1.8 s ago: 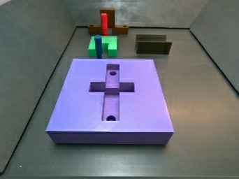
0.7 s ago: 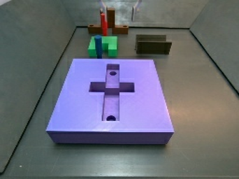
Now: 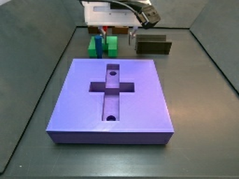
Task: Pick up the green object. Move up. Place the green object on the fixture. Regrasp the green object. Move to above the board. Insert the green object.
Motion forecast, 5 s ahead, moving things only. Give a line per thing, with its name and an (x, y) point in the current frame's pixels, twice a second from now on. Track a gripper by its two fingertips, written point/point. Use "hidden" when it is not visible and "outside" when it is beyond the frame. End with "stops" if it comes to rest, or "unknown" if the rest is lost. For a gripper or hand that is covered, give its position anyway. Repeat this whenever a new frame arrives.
green U-shaped block: (103, 46) (103, 46) (103, 46) (103, 46) (102, 45) (102, 44) (102, 44) (103, 37) (107, 30) (116, 28) (125, 19)
gripper: (129, 43)/(106, 43) (125, 49)/(103, 48) (125, 50)/(102, 50) (123, 53)/(101, 51) (116, 53)/(106, 52) (116, 52)/(106, 51) (117, 51)/(107, 51) (117, 43)/(107, 42) (120, 37)/(109, 37) (132, 32)/(121, 32) (143, 22)/(131, 21)

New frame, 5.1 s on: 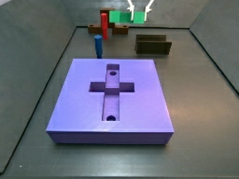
green U-shaped block: (127, 17) (139, 12) (141, 18) (145, 23) (149, 27) (150, 31) (151, 33) (152, 35) (153, 37) stops
gripper: (145, 20)/(133, 20) (158, 13)/(145, 13) (161, 19)/(149, 20) (161, 22)/(150, 22) (166, 25)/(155, 26) (167, 28)/(156, 28) (168, 31)/(157, 31) (168, 34)/(157, 34) (173, 35)/(153, 35) (177, 30)/(153, 30) (180, 25)/(155, 25)

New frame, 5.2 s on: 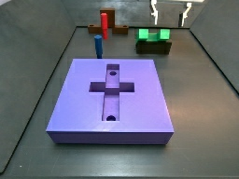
gripper: (180, 26)/(156, 25) (185, 25)/(159, 24) (187, 23)/(162, 24) (187, 19)/(161, 21) (182, 17)/(156, 16) (178, 22)/(154, 20) (179, 26)/(156, 25) (178, 30)/(155, 30) (176, 34)/(154, 34) stops

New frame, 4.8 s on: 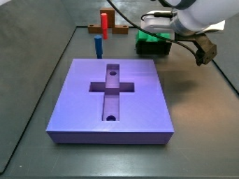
green U-shaped block: (153, 38) (153, 38) (153, 37) (153, 38) (153, 37) (157, 16) hidden hidden hidden hidden hidden
gripper: (176, 35)/(153, 34) (175, 37)/(152, 36) (168, 36)/(158, 35) (169, 36)/(159, 36) (168, 36)/(158, 35) (172, 22)/(161, 22) outside outside outside outside outside

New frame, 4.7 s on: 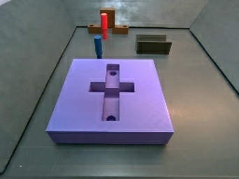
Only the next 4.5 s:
green U-shaped block: hidden hidden (122, 19) (128, 47) (127, 58) (125, 63) (121, 66) (117, 68) (113, 70) (110, 71)
gripper: outside outside (155, 9)/(133, 8) (156, 44)/(137, 43) (154, 53)/(135, 53) (150, 57)/(132, 56) (146, 58)/(128, 58) (144, 63)/(126, 62) (137, 63)/(118, 63) (136, 65)/(118, 65)

